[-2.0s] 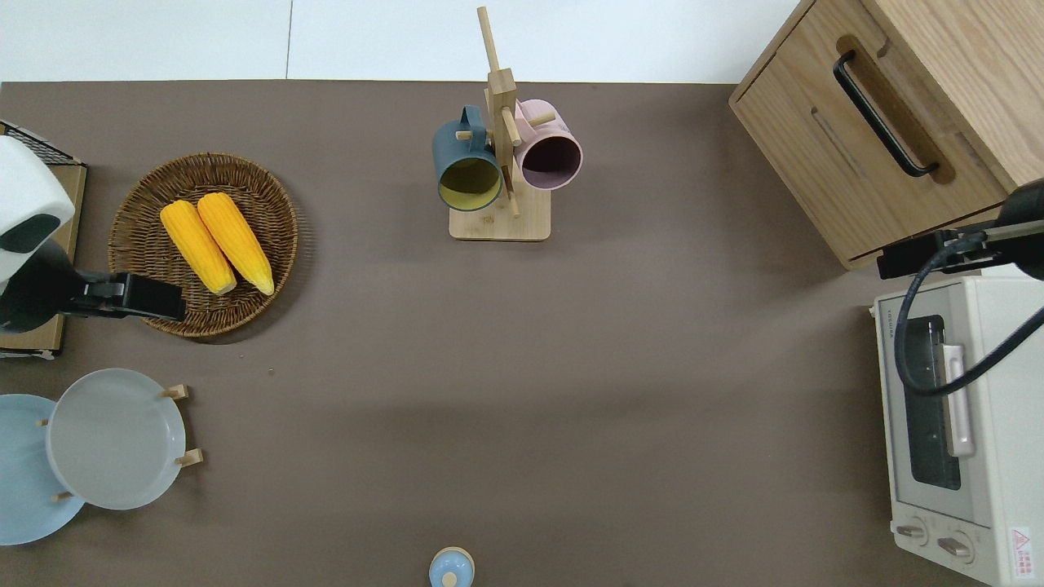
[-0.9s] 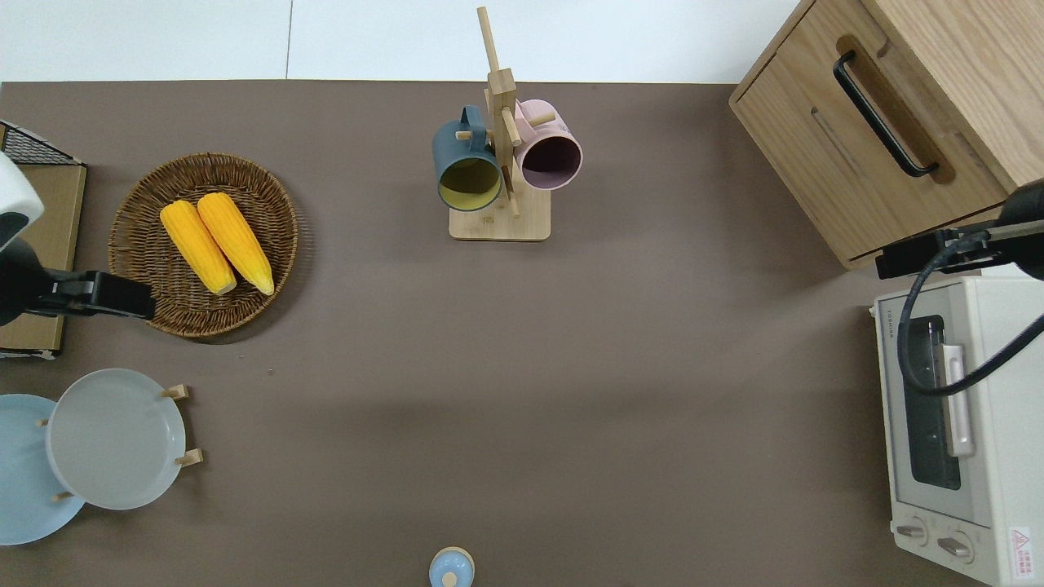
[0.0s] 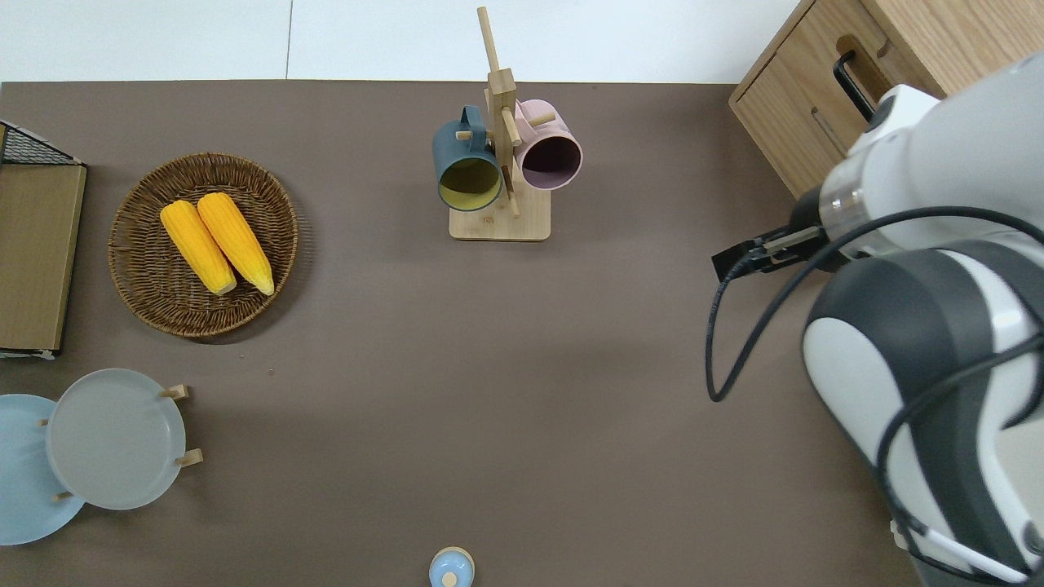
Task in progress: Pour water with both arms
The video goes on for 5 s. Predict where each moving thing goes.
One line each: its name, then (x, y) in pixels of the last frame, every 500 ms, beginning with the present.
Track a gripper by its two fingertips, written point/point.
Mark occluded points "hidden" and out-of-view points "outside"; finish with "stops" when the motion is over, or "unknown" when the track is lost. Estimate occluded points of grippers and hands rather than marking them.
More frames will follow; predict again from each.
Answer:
pink mug: (546, 147) (546, 147) (546, 147) (546, 147) (547, 146) (548, 142) (563, 132) (596, 121) (649, 146) (627, 221) (565, 308)
right gripper: (713, 258)/(719, 277) (606, 233)/(613, 249) (555, 206)/(562, 224) (546, 184)/(554, 202) (555, 163)/(564, 183) (556, 160)/(564, 175) (576, 150)/(582, 165) (613, 135)/(619, 149) (668, 153)/(675, 166) (641, 211)/(647, 218) (570, 282)/(576, 282)

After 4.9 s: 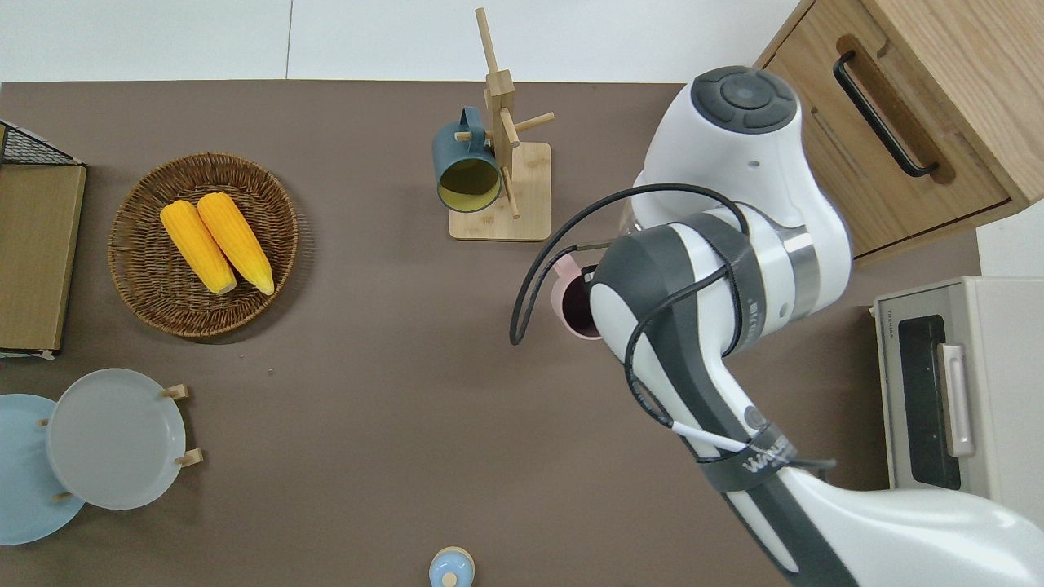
pink mug: (584, 300) (457, 354) (384, 375) (380, 372) stops
white and clear water bottle: hidden hidden hidden hidden (49, 321) (89, 342) (189, 362) (275, 385) (303, 400) (328, 414) (352, 429)
left gripper: outside outside outside outside (86, 311)/(49, 347) (133, 340)/(91, 358) (230, 369)/(179, 375) (314, 393)/(262, 399) (342, 409)/(288, 414) (365, 424)/(309, 427) (388, 439)/(331, 440)
right gripper: (590, 272)/(597, 274) (449, 334)/(456, 326) (375, 360)/(380, 348) (371, 358)/(377, 344) (368, 356)/(374, 339) (363, 349)/(366, 330) (442, 308)/(447, 289) (630, 285)/(632, 247) (718, 295)/(721, 259) (800, 306)/(803, 274) (881, 318)/(886, 289)

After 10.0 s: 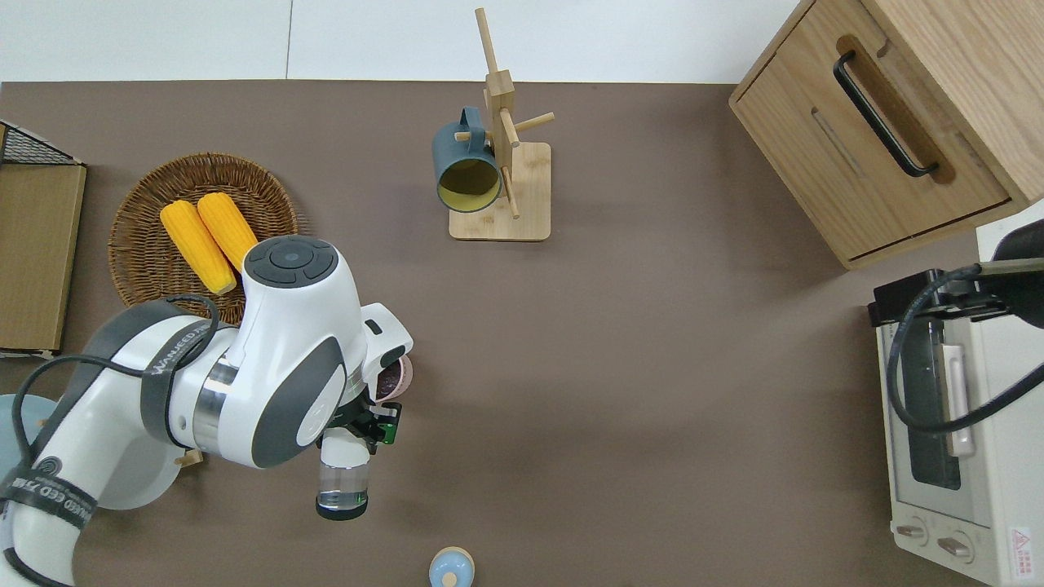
white and clear water bottle: (347, 440) (340, 438) (333, 436) (306, 423) (145, 326) (7, 261) hidden hidden hidden hidden hidden
left gripper: (385, 427)/(321, 422) (380, 431)/(318, 429) (376, 434)/(314, 435) (351, 424)/(293, 430) (186, 324)/(140, 342) outside outside outside outside outside outside

